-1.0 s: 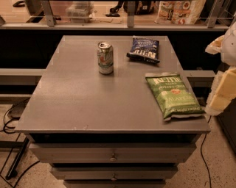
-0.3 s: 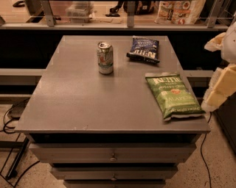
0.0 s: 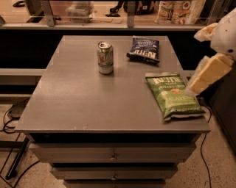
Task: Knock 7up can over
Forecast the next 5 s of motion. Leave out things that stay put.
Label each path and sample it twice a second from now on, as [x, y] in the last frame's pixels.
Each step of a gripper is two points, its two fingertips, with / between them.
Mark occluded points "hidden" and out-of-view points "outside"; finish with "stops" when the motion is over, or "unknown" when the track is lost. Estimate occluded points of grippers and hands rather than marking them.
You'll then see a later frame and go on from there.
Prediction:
silver-green 7up can: [105, 58] [105, 58] [105, 58] [105, 58] [105, 58] [105, 58] [105, 58] [104, 58] [95, 61] [92, 58] [96, 57]
robot gripper with padded yellow fingers: [189, 93]/[197, 36] [171, 85]/[180, 33] [166, 86]/[176, 35] [147, 86]/[159, 39] [132, 82]/[147, 41] [119, 77]/[136, 42] [105, 74]/[123, 44] [96, 72]/[111, 45] [87, 66]/[94, 53] [85, 61]/[91, 50] [90, 62]/[95, 51]

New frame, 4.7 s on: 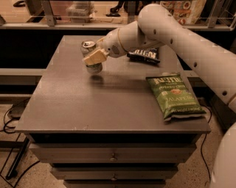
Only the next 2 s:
silver-green 7up can: [92, 57] [98, 57] [104, 60] [110, 64] [117, 69]
robot gripper with padded yellow fingers: [85, 61]/[91, 50] [92, 63]/[97, 51] [99, 67]/[103, 55] [105, 73]/[109, 60] [112, 79]/[115, 65]

